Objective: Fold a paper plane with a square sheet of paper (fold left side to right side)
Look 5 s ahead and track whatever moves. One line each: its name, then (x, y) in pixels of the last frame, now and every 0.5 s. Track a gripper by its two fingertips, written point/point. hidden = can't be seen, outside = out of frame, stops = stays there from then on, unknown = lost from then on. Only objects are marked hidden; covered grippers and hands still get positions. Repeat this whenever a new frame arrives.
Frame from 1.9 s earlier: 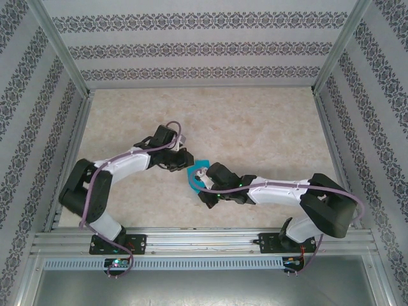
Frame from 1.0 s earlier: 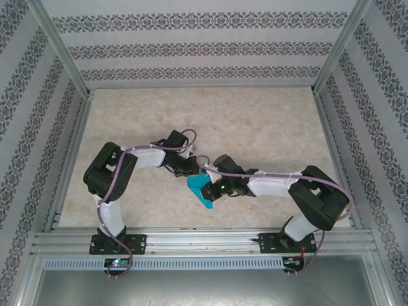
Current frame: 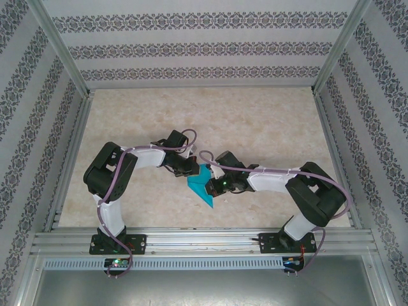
robot's left gripper: (199, 174)/(199, 174) (199, 174)/(199, 174) (198, 174)/(200, 174) (192, 160)/(193, 159) (198, 182)/(199, 182) (200, 188)/(200, 187) stops
robot's right gripper: (207, 190)/(207, 190) (207, 191)/(207, 190) (206, 191)/(206, 191) (205, 191)/(205, 191) (205, 191)/(205, 191) (205, 191)/(205, 191) (204, 191)/(204, 191) (203, 189)/(206, 189) (209, 187)/(211, 186) (206, 199)/(207, 199) (206, 201)/(207, 201)

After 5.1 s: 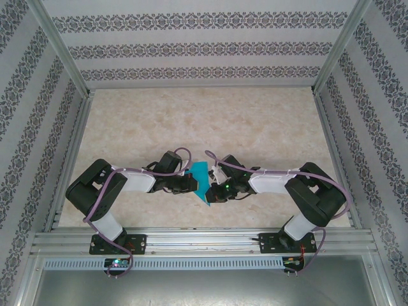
robot's left gripper: (198, 189)/(198, 189) (198, 189)/(198, 189) (197, 188)/(199, 188) (197, 182)/(198, 182) (201, 192)/(201, 191) (200, 193)/(201, 193) (198, 191)/(198, 191) (190, 183)/(191, 183) (182, 173)/(183, 173) (193, 188)/(194, 188) (194, 188)/(194, 188)

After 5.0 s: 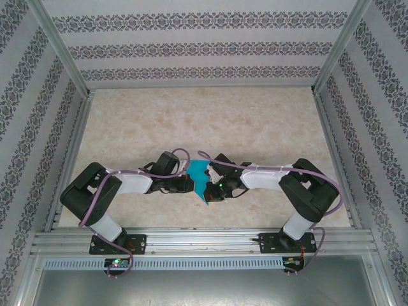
robot's left gripper: (194, 188)/(194, 188) (195, 184)/(195, 184) (195, 185)/(195, 185) (195, 185)/(196, 185) (195, 185)/(195, 185) (195, 185)/(195, 185) (195, 185)/(195, 185) (195, 185)/(195, 185) (195, 183)/(198, 183) (177, 165)/(186, 163) (170, 168)/(181, 165)
robot's right gripper: (207, 200)/(207, 200) (207, 200)/(207, 200) (207, 200)/(207, 200) (202, 194)/(202, 194) (198, 194)/(198, 194) (200, 195)/(200, 195) (205, 200)/(205, 200) (209, 203)/(209, 203) (216, 192)/(221, 193) (208, 183)/(217, 181) (204, 181)/(209, 180)

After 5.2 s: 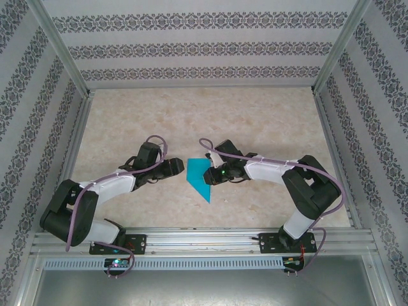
robot's left gripper: (172, 170)/(183, 167) (178, 173)/(188, 169) (188, 170)/(193, 167) (194, 167)/(197, 165) (196, 164)/(199, 163) (197, 164)/(199, 162) (194, 163)/(198, 161) (171, 160)/(176, 157) (171, 168)/(177, 164) (185, 181)/(191, 178) (194, 179)/(200, 177)
robot's right gripper: (205, 180)/(208, 179) (208, 178)/(208, 178) (210, 178)/(210, 178) (214, 172)/(221, 171) (205, 193)/(214, 188) (202, 191)/(210, 187) (208, 188)/(208, 188) (208, 191)/(208, 191) (205, 193)/(205, 193) stops

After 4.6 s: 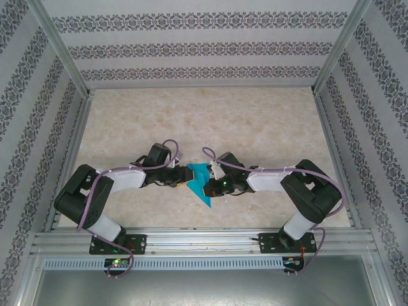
robot's right gripper: (204, 193)/(204, 193) (203, 193)/(203, 193) (203, 193)/(203, 193) (201, 189)/(205, 189) (202, 187)/(208, 187) (197, 188)/(202, 189) (197, 188)/(200, 188) (202, 188)/(203, 188) (201, 188)/(204, 188) (206, 180)/(211, 181) (204, 184)/(207, 184)

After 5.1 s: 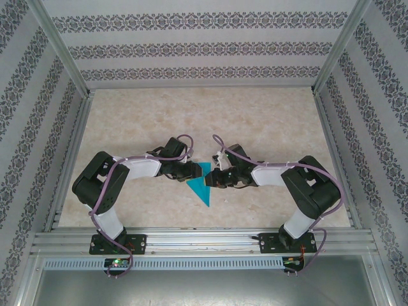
robot's right gripper: (204, 184)/(206, 184) (208, 185)/(208, 185) (208, 184)/(208, 184) (208, 185)/(209, 185) (208, 185)/(208, 185) (208, 185)/(208, 185) (208, 185)/(208, 185) (208, 185)/(208, 185) (206, 179)/(210, 180) (206, 186)/(206, 186) (202, 196)/(203, 196)

